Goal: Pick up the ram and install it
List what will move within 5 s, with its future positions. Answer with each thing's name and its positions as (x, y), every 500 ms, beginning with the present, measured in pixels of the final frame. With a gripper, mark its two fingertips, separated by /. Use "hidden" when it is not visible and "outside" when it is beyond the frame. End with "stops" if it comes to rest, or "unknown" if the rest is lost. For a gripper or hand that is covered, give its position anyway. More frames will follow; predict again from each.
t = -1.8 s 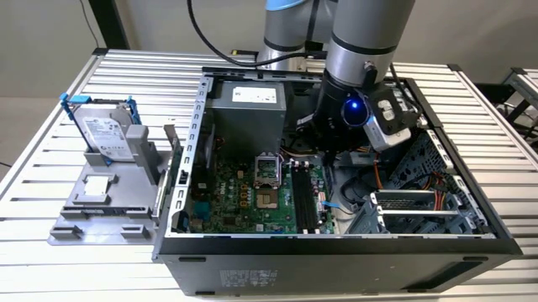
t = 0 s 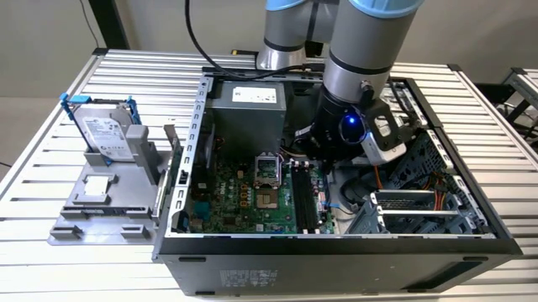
RAM stick: (324, 181) (322, 184) (320, 186) (319, 188) (317, 190) (317, 192) (316, 193) stops
gripper: (324, 171)/(324, 171) (322, 175)/(322, 175) (320, 178)/(320, 178) (318, 180)/(318, 180) (317, 183)/(317, 183) (316, 185)/(316, 185) (315, 187)/(315, 187) stops

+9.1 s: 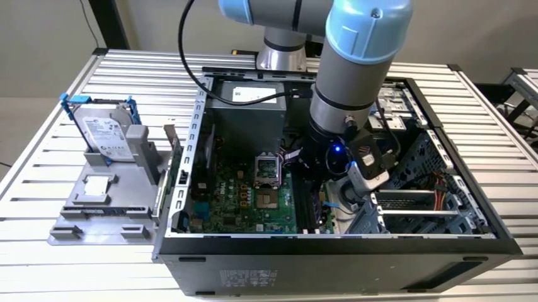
gripper: (313, 189)/(313, 189) (313, 189)/(313, 189) (313, 189)/(313, 189) (312, 190)/(312, 190) (314, 190)/(310, 190) (337, 185)/(291, 184) (341, 178)/(293, 177) (316, 181)/(316, 181) stops

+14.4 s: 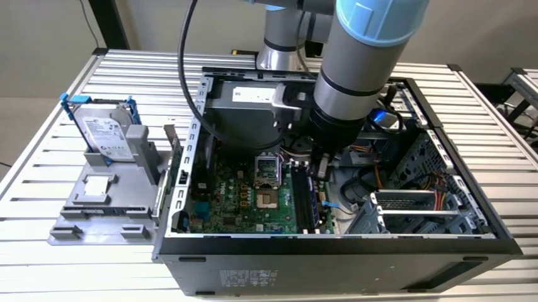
gripper: (313, 174)/(313, 174) (313, 174)/(313, 174) (312, 174)/(312, 174) (312, 174)/(312, 174) (314, 174)/(314, 174) (317, 175)/(317, 175) (318, 181)/(318, 181) (318, 182)/(318, 182) (318, 184)/(318, 184) (317, 186)/(317, 186) (316, 189)/(316, 189)

